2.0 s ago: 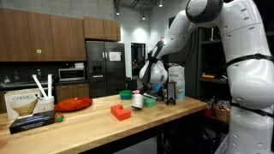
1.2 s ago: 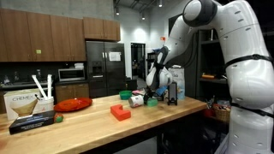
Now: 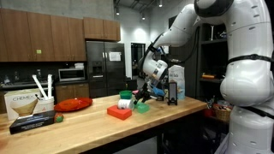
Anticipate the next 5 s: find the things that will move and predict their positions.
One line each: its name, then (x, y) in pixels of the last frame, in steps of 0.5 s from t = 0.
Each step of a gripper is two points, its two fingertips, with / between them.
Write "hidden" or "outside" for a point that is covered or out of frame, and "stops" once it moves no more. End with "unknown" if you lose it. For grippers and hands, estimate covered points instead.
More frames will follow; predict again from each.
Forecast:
white can: (126, 105) (124, 105) (119, 106) (116, 107) stops
red foam block: (119, 112) (118, 112) (112, 114) (110, 115) stops
green foam block: (141, 107) (135, 109) (130, 110) stops
gripper: (141, 105)/(135, 105) (138, 106)/(133, 103) (130, 105)/(124, 102) (126, 105)/(120, 102) (126, 96)/(120, 96) (123, 95)/(119, 98) (124, 102)/(125, 108) (121, 101)/(123, 108) (115, 102)/(118, 108) (117, 116)/(119, 116) (113, 119)/(114, 116)

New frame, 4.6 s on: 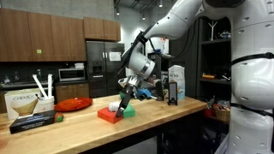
white can: (116, 107) (116, 107) (117, 106) (118, 104) (118, 103) stops
red foam block: (110, 115) (110, 115) (110, 114) (110, 112) (110, 110) (112, 109) stops
green foam block: (128, 110) (128, 110) (128, 109) (129, 108) (129, 106) (130, 105) (131, 104) stops
gripper: (116, 117)/(118, 117) (112, 119)/(112, 115) (109, 118)/(108, 115) (109, 118)/(106, 120) (112, 115)/(108, 120) (116, 113)/(111, 119) (118, 111)/(112, 116) (117, 91)/(111, 91) (127, 86)/(119, 86) (139, 96)/(131, 100) (145, 99)/(136, 103)

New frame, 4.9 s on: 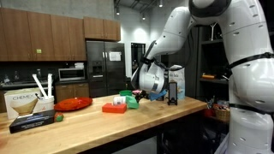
red foam block: (114, 108) (109, 109) stops
green foam block: (132, 102) (129, 104) (129, 104) (129, 104) (129, 104) (133, 103) (139, 102) (142, 101) stops
gripper: (147, 99)/(138, 103) (138, 101)/(129, 104) (124, 100)/(114, 99) (127, 104)/(117, 102) (128, 106)/(119, 105) (132, 105)/(123, 107) (139, 102)/(132, 107) (143, 101)/(136, 106) (135, 93)/(127, 95) (124, 90)/(117, 88) (121, 101)/(115, 98)

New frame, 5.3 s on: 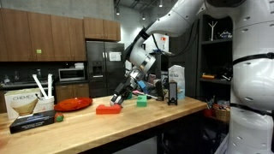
white can: (117, 101) (117, 101) (117, 101) (117, 101) (117, 101) (120, 100) (124, 99) (129, 99) stops
red foam block: (108, 109) (108, 109) (108, 109) (108, 109) (109, 109) (115, 108) (129, 106) (140, 105) (146, 106) (153, 106) (157, 106)
green foam block: (142, 101) (142, 101) (142, 101) (142, 101) (142, 101) (142, 101) (143, 100) (151, 100) stops
gripper: (118, 105)/(113, 102) (113, 106)/(107, 104) (113, 106)/(107, 107) (112, 104)/(107, 106) (114, 108)/(109, 111) (119, 107)/(115, 113) (133, 104)/(131, 111) (146, 103)/(144, 111) (153, 104)/(150, 111) (159, 104)/(155, 112) (164, 104)/(159, 112)

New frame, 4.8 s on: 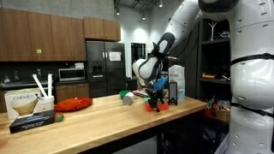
gripper: (163, 104)/(158, 112) (164, 105)/(158, 112) (162, 104)/(157, 112) (161, 103)/(156, 111) (161, 103)/(155, 111) (155, 100)/(148, 105) (153, 96)/(146, 100) (153, 101)/(145, 103) (155, 105)/(147, 107) (158, 109)/(151, 112) (161, 108)/(155, 113)

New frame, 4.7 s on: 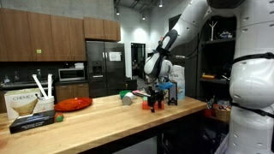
gripper: (159, 109)/(153, 113) (162, 107)/(156, 113) (162, 108)/(155, 114) (154, 110)/(146, 112) (151, 109)/(143, 110) (147, 109)/(139, 111) (145, 107)/(138, 111) (145, 106)/(138, 111) (144, 108)/(136, 112) (141, 100)/(133, 101) (142, 87)/(135, 88)

